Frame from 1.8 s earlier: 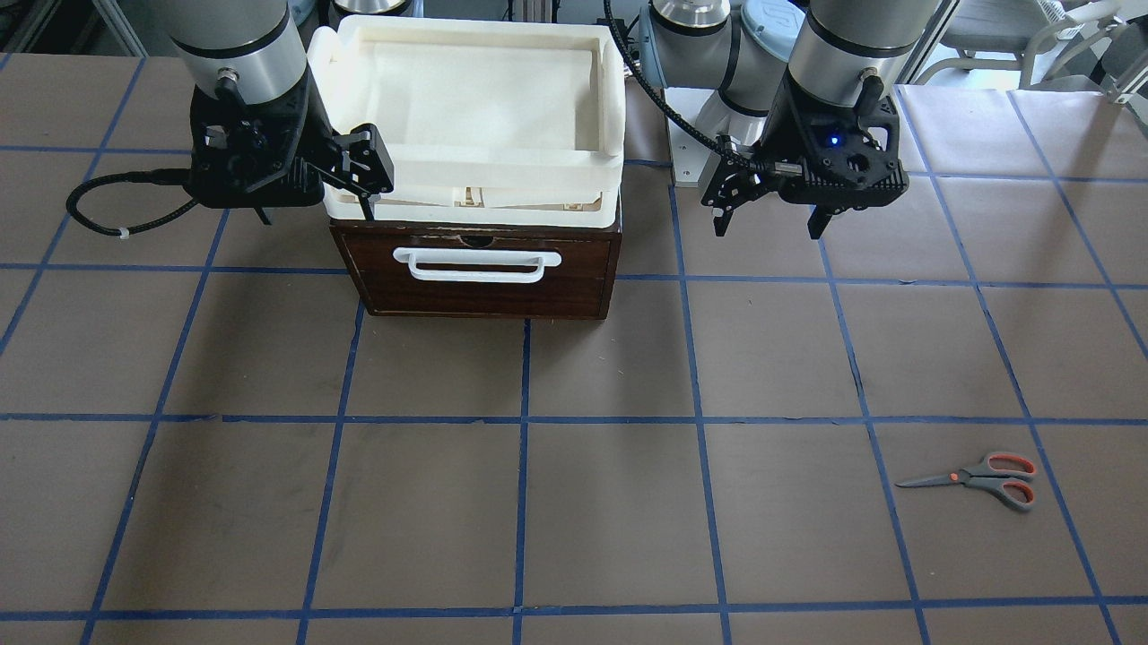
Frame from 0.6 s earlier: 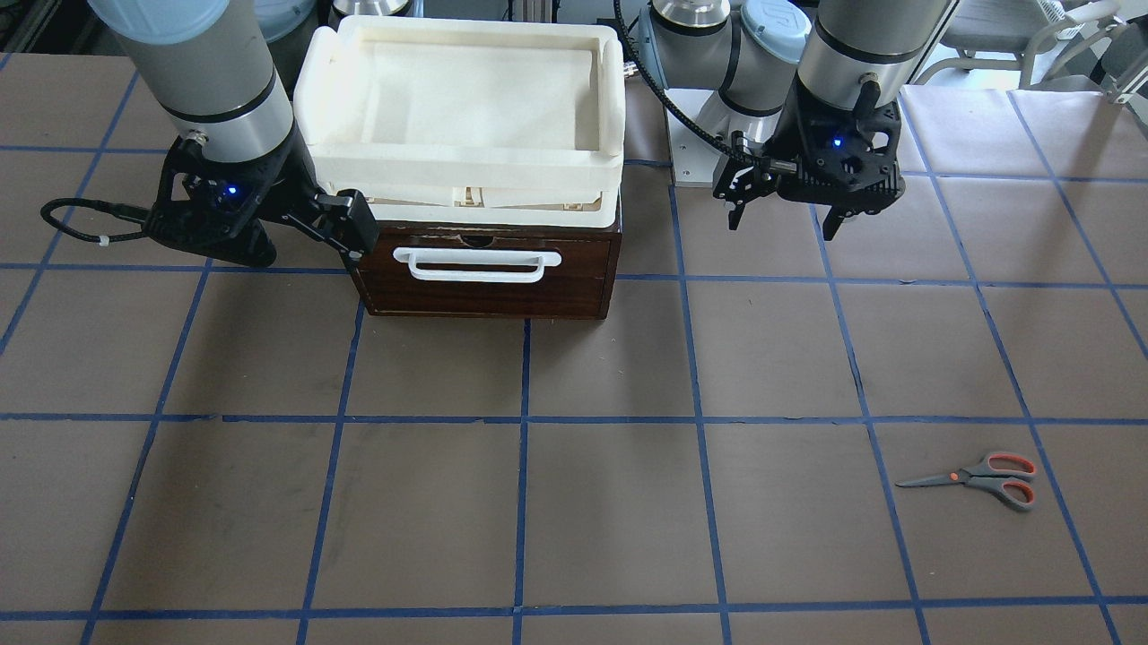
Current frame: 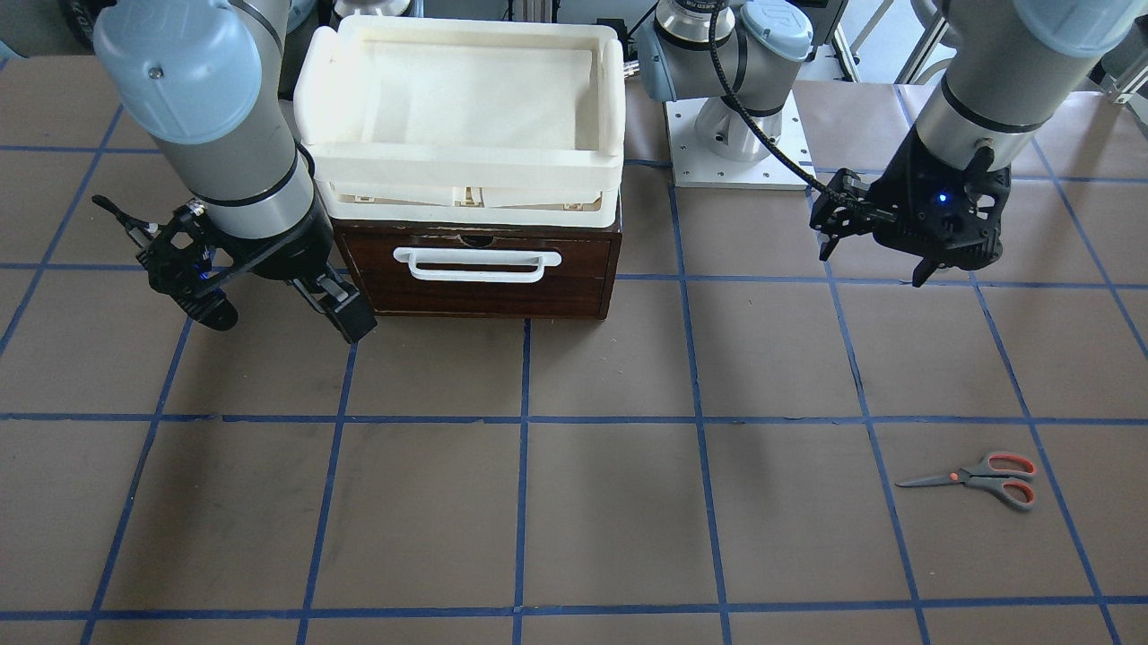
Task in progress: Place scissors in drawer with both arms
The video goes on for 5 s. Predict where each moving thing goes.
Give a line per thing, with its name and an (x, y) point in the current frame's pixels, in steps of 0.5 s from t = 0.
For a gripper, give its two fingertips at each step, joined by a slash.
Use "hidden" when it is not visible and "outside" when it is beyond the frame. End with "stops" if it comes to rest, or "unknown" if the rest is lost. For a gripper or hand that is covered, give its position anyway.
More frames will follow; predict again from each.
robot's left gripper: (907, 280)/(823, 257) (965, 321)/(886, 283) (1010, 370)/(951, 310) (1019, 416)/(986, 348) (1028, 456)/(1001, 390) (1030, 467)/(1003, 401) (1027, 472)/(1001, 406) stops
robot's right gripper: (354, 328)/(297, 274) (404, 357)/(371, 291) (443, 360)/(423, 292) (465, 361)/(455, 292) (473, 356)/(471, 287) (471, 345)/(473, 276) (473, 339)/(477, 270) (471, 332)/(475, 262) (469, 320)/(474, 252) stops

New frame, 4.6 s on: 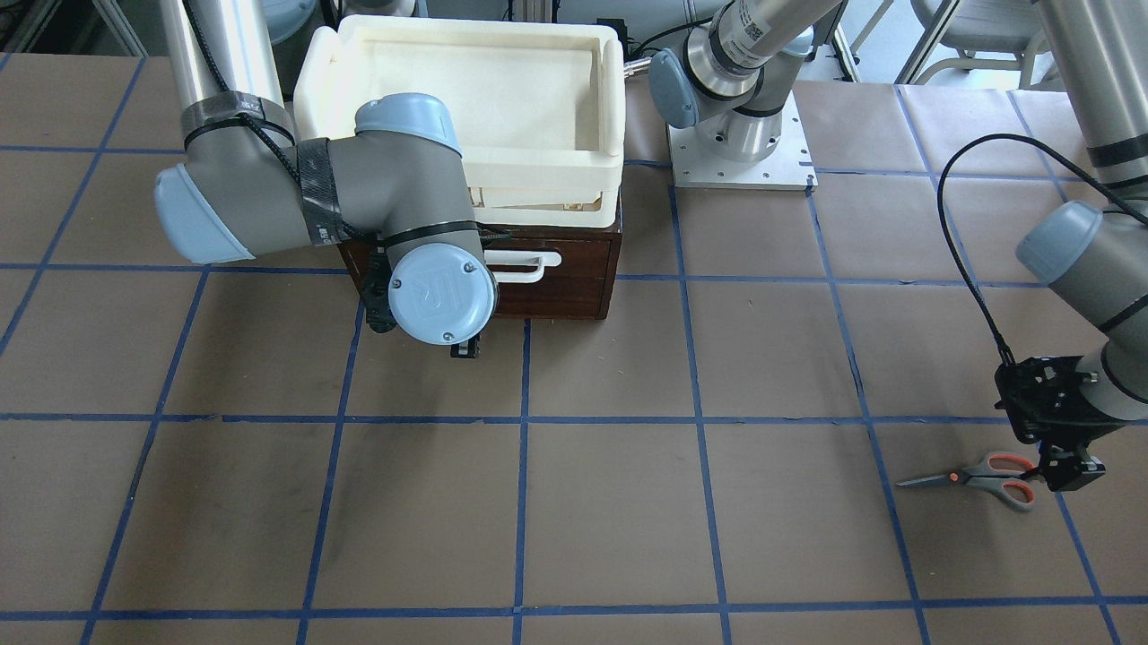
wooden drawer with white handle: (479, 262) (479, 262) (479, 262) (479, 263) (479, 266) (479, 269) (478, 274) (477, 279) (476, 284) (475, 289) (473, 295)
robot's left gripper: (1023, 475)/(999, 410) (1022, 475)/(998, 410) (1007, 481)/(986, 418) (995, 490)/(981, 428) (987, 502)/(974, 440) (981, 503)/(967, 441) (981, 501)/(968, 441) (977, 499)/(966, 444) (973, 495)/(964, 449) (969, 484)/(964, 462) (972, 484)/(968, 463)
robot's right gripper: (469, 318)/(474, 251) (470, 320)/(474, 254) (472, 322)/(475, 257) (472, 324)/(476, 260) (475, 334)/(477, 270) (479, 357)/(478, 291) (484, 377)/(481, 310) (481, 392)/(476, 324) (480, 403)/(472, 334) (477, 414)/(467, 345) (479, 429)/(468, 359)

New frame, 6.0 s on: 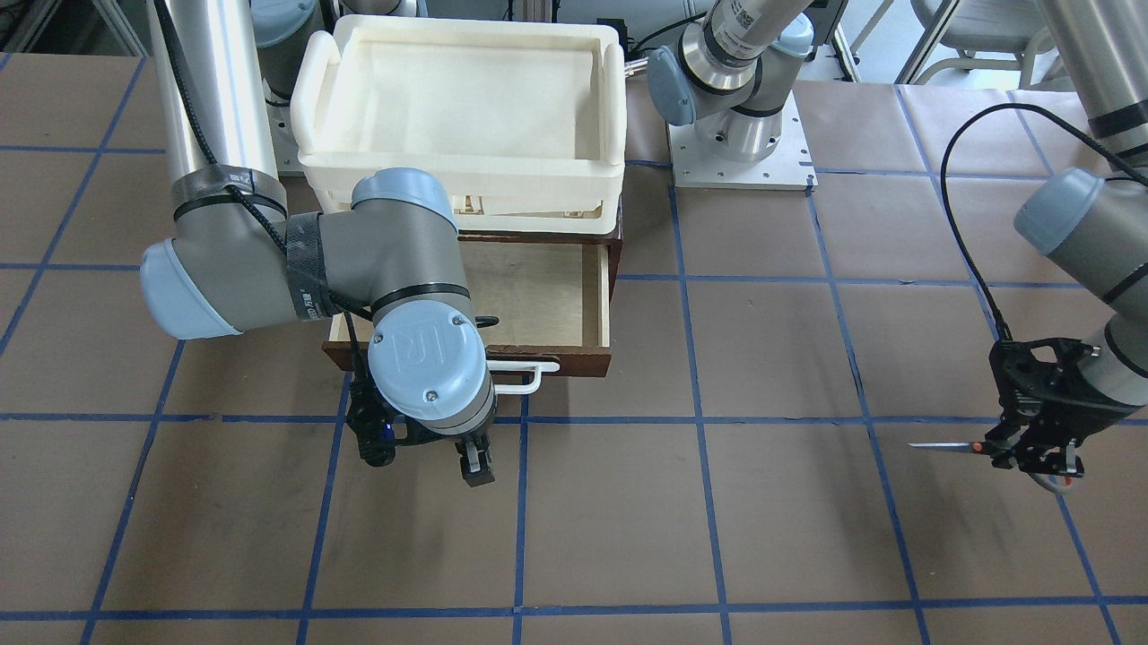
scissors with orange-grey handles: (1004, 451) (947, 390) (889, 328) (838, 277) (817, 267) (809, 263) (748, 272) (686, 281) (623, 291) (553, 303) (515, 309)
robot's left gripper: (995, 464)/(988, 441) (958, 414)/(952, 390) (885, 334)/(879, 310) (819, 287)/(813, 262) (803, 279)/(797, 255) (794, 275)/(787, 250) (777, 269)/(770, 244) (719, 266)/(713, 241) (602, 307)/(601, 283) (531, 317)/(530, 294) (503, 321)/(502, 299)
robot's right gripper: (476, 448)/(462, 379) (473, 456)/(458, 386) (471, 472)/(457, 401) (468, 478)/(453, 407) (464, 478)/(449, 405) (460, 456)/(440, 382) (423, 407)/(366, 346) (337, 353)/(244, 324) (296, 311)/(188, 300) (291, 295)/(180, 296) (303, 266)/(195, 268)

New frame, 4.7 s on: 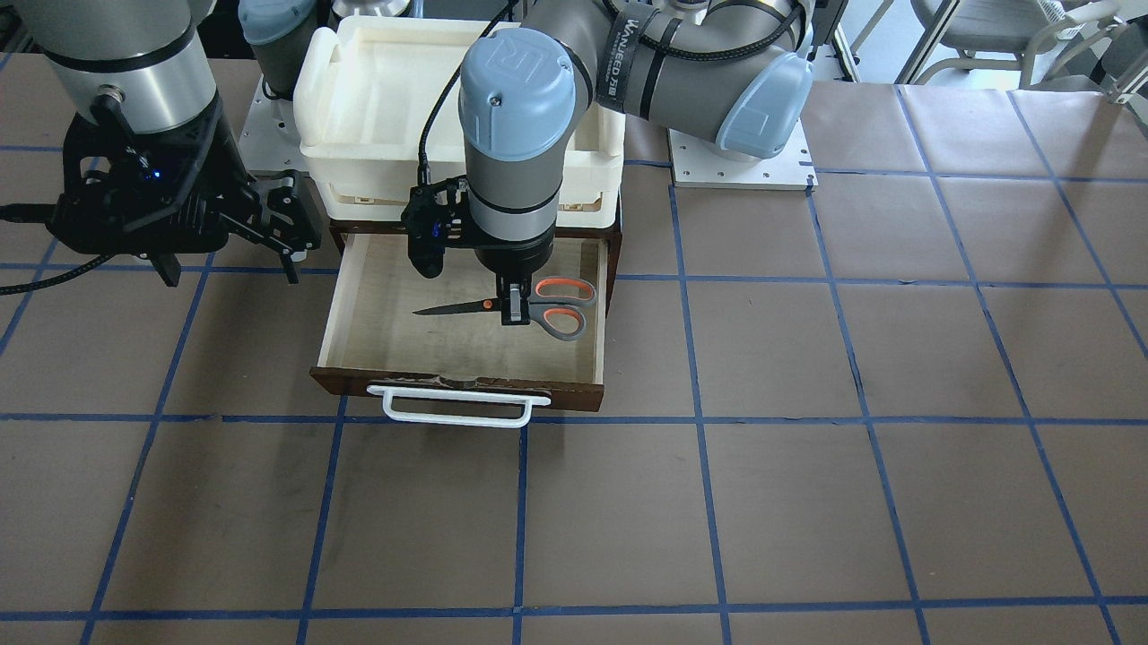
scissors with orange-grey handles: (520, 308) (511, 311) (502, 313) (500, 317) stops
robot's left gripper: (513, 317)/(511, 294) (500, 321)/(499, 299) (495, 320)/(494, 298) (490, 326)/(490, 304) (490, 329)/(490, 307) (484, 331)/(483, 289) (493, 326)/(491, 262) (558, 303)/(535, 239) (668, 249)/(599, 200) (781, 225)/(691, 210) (793, 223)/(707, 219)
robot's right gripper: (294, 279)/(184, 281) (308, 263)/(201, 265) (319, 265)/(215, 262) stops

